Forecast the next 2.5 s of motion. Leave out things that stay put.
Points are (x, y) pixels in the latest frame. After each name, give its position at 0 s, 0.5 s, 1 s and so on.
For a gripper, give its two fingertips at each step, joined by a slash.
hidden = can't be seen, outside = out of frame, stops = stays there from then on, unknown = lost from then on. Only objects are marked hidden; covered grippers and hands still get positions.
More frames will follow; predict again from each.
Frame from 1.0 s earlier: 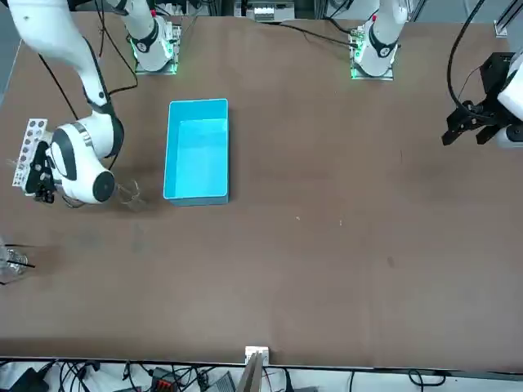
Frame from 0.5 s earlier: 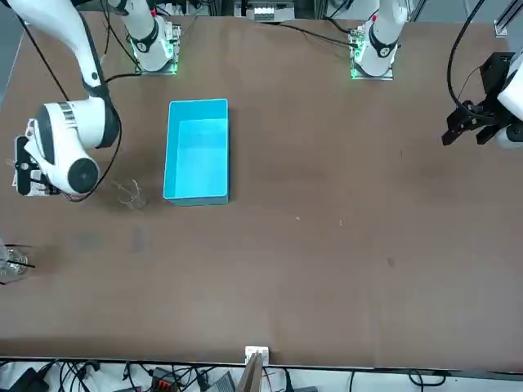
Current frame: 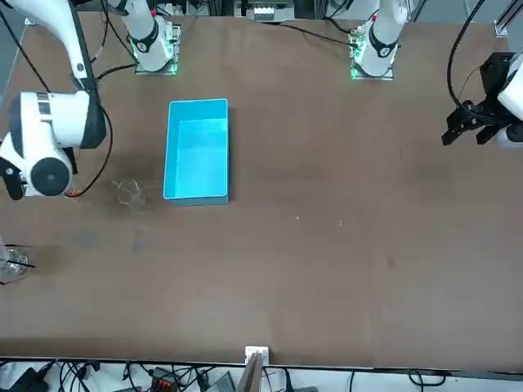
left gripper: (76, 172)/(54, 173) (73, 160)/(50, 159) (71, 147)/(47, 146) (75, 141)/(48, 141) (81, 138)/(51, 139) (87, 135)/(55, 138)

